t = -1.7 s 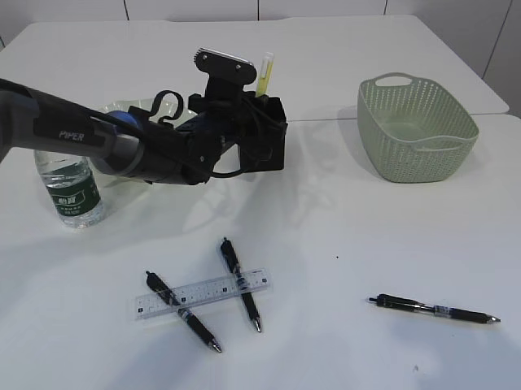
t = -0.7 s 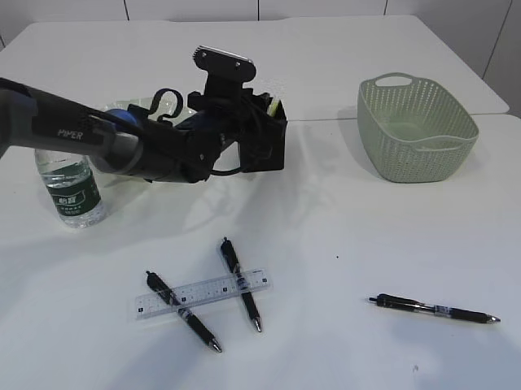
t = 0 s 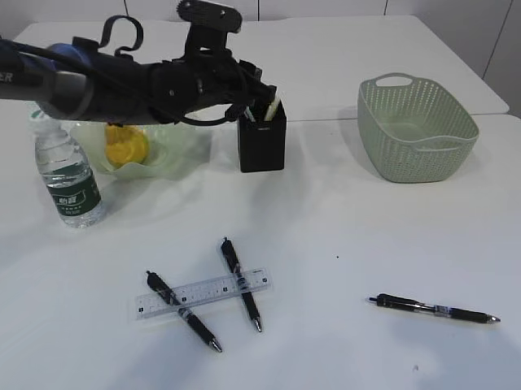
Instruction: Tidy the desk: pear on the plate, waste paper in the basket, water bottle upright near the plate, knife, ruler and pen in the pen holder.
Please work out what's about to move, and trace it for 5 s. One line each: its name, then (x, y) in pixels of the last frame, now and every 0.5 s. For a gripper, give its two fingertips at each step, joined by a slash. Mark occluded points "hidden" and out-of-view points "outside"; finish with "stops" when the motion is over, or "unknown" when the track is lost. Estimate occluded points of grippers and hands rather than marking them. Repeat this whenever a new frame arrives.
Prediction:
robot's left gripper: (243, 71)/(257, 75) (216, 51)/(229, 57) (214, 50)/(227, 53) (214, 58)/(227, 56) (200, 79)/(210, 82) (131, 86)/(141, 90) (58, 93)/(72, 96) (2, 78)/(18, 81) outside/(20, 143) outside outside
robot's right gripper: outside outside outside outside outside outside outside outside outside outside (476, 261)/(490, 243)

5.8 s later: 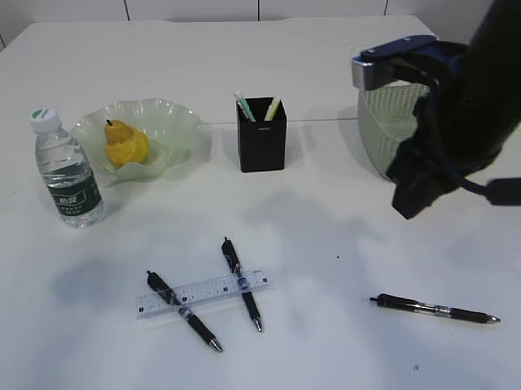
robot's right gripper: (399, 212)/(415, 200) (292, 198)/(304, 183) (267, 257)/(274, 239) (246, 262)/(250, 244) (242, 266)/(243, 245) (227, 275)/(228, 237) (210, 287)/(207, 245) (226, 309)/(216, 269) (219, 304)/(209, 265) (214, 317)/(202, 277) (213, 315)/(201, 275)

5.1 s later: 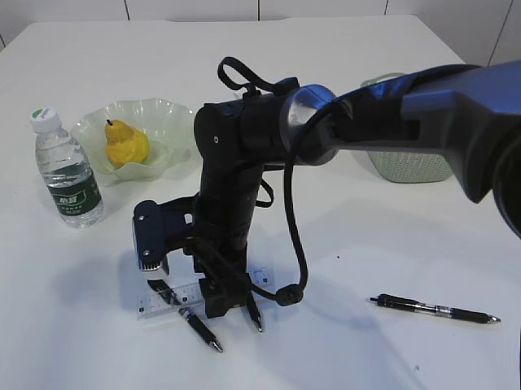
clear plastic ruler: (203, 293) (203, 293) (203, 293) (203, 293) (203, 293) (203, 293) (203, 294) (205, 296) (203, 297) (201, 285) (181, 242)
robot's right gripper: (213, 314)/(201, 274) (212, 313)/(200, 273) (213, 316)/(201, 277) (213, 317)/(201, 277) (210, 319)/(200, 279) (209, 319)/(199, 280) (207, 312)/(200, 286) (206, 310)/(201, 288) (203, 311)/(201, 289) (202, 300)/(200, 279) (183, 266)/(185, 245)

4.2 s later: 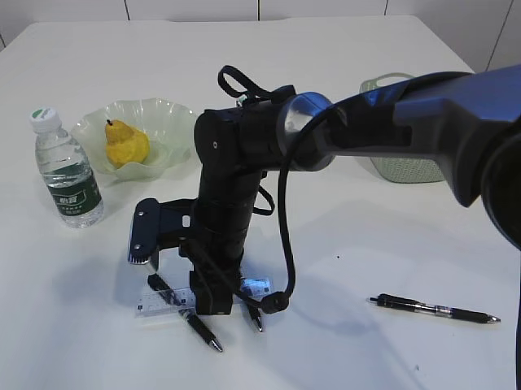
clear plastic ruler: (203, 297) (196, 271) (177, 224) (192, 182) (202, 128) (193, 85) (203, 79) (215, 73) (229, 62) (244, 52) (253, 44)
robot's right gripper: (203, 311)/(201, 290) (198, 293)/(198, 272) (168, 237)/(171, 217) (195, 192)/(206, 174) (196, 149)/(212, 134) (167, 64)/(187, 50) (180, 43)/(200, 30) (203, 78)/(221, 65) (207, 63)/(227, 50) (245, 48)/(266, 41) (236, 46)/(256, 39)

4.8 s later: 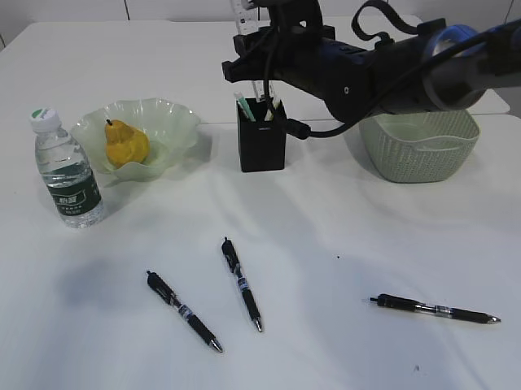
clear plastic ruler: (252, 46) (255, 41) (258, 37) (257, 55) (255, 78) (257, 82) (260, 87) (260, 99) (257, 117) stops
robot's right gripper: (239, 46)/(258, 39) (232, 55)/(251, 48) (248, 43)/(267, 38) (244, 59)/(262, 53) (244, 78)/(262, 73) (247, 77)/(265, 73) (248, 88)/(266, 84) (247, 88)/(265, 84) (245, 95)/(265, 90) (245, 107)/(266, 101) (245, 87)/(266, 81)

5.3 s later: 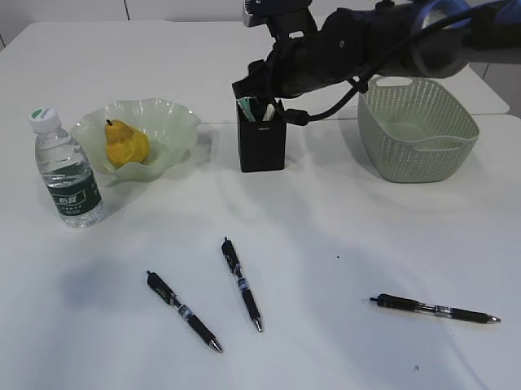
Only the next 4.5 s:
robot's right gripper: (248, 91)/(270, 84) (265, 103)/(287, 93) (320, 113)/(342, 97) (357, 120)/(380, 103) (379, 170)/(400, 151) (444, 272)/(449, 241) (437, 256)/(441, 225) (413, 246)/(418, 211) (413, 252)/(413, 216) (407, 280)/(400, 245)

